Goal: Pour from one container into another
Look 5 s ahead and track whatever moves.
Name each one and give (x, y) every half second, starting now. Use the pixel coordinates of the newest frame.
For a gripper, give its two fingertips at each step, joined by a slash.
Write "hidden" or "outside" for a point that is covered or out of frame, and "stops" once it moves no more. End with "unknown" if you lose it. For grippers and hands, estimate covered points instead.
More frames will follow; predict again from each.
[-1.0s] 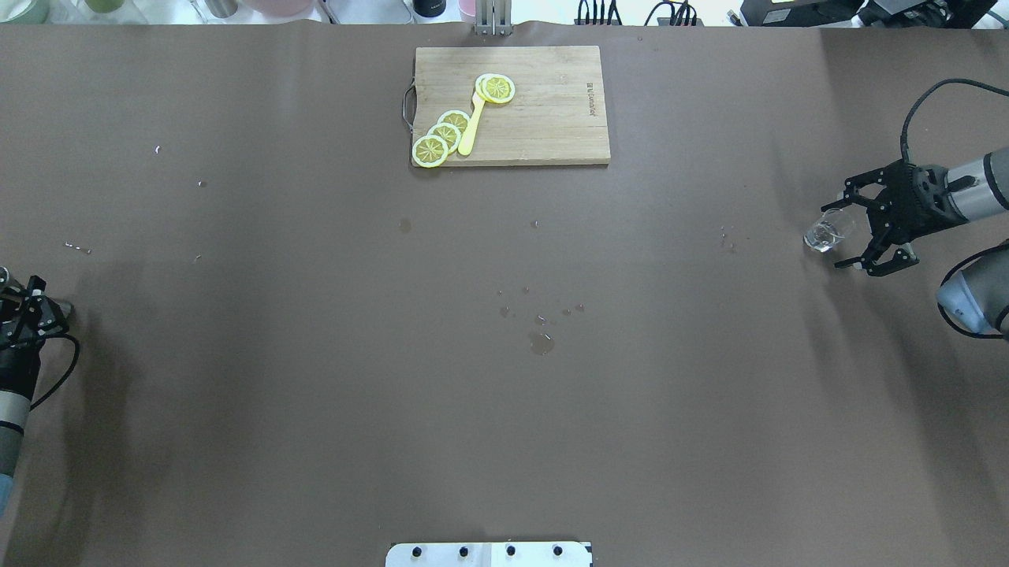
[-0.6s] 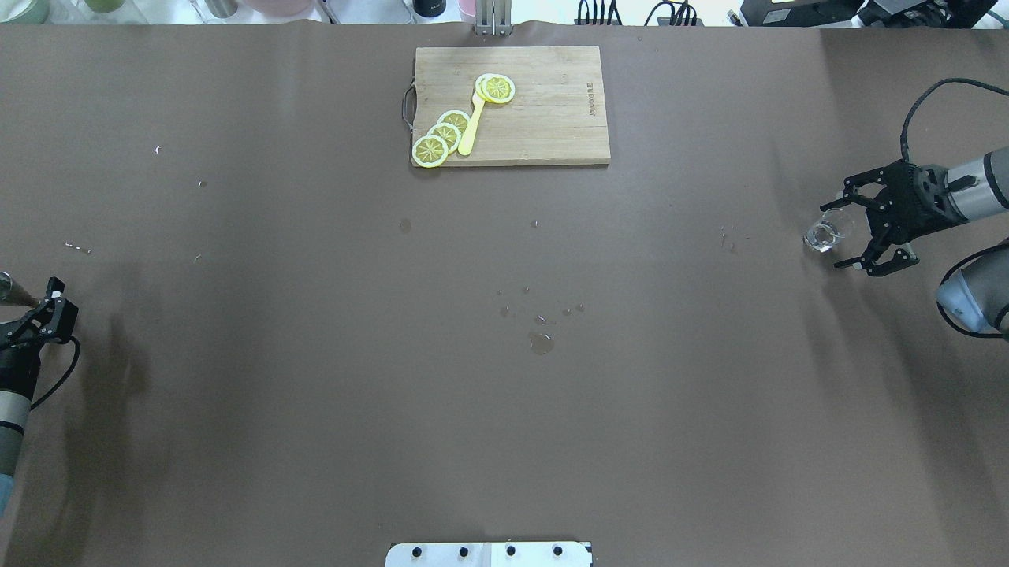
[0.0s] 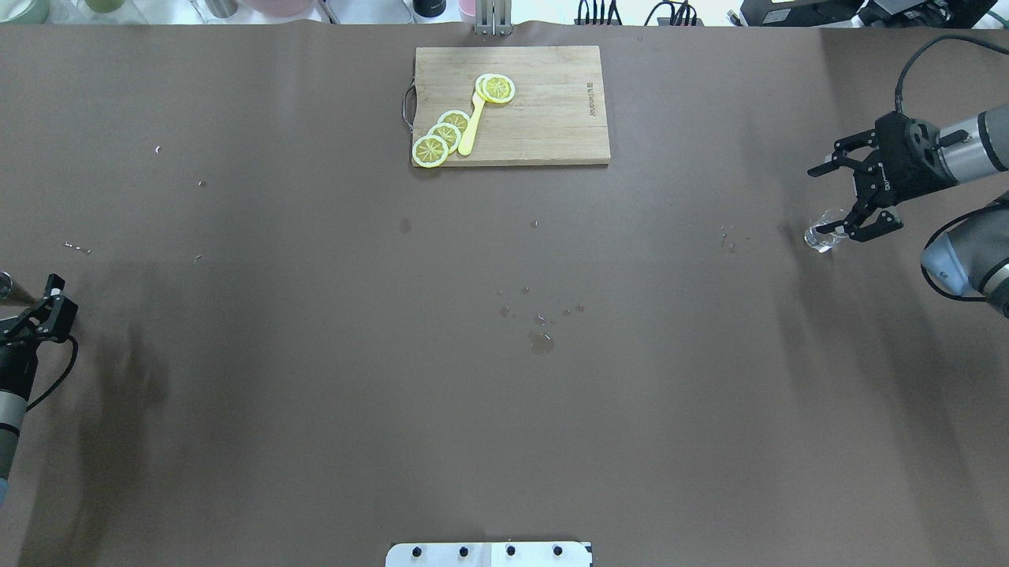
robot's left gripper: (51, 286)/(104, 275) (25, 284)/(81, 272) outside/(55, 270) (16, 258)/(81, 252) (67, 180)/(134, 181) (74, 125)/(133, 131) outside/(28, 143) outside outside outside outside
robot's right gripper: (818, 229)/(812, 177) (800, 159)/(811, 107) (839, 88)/(867, 39) (900, 75)/(942, 33) (988, 98)/outside outside outside outside outside outside outside

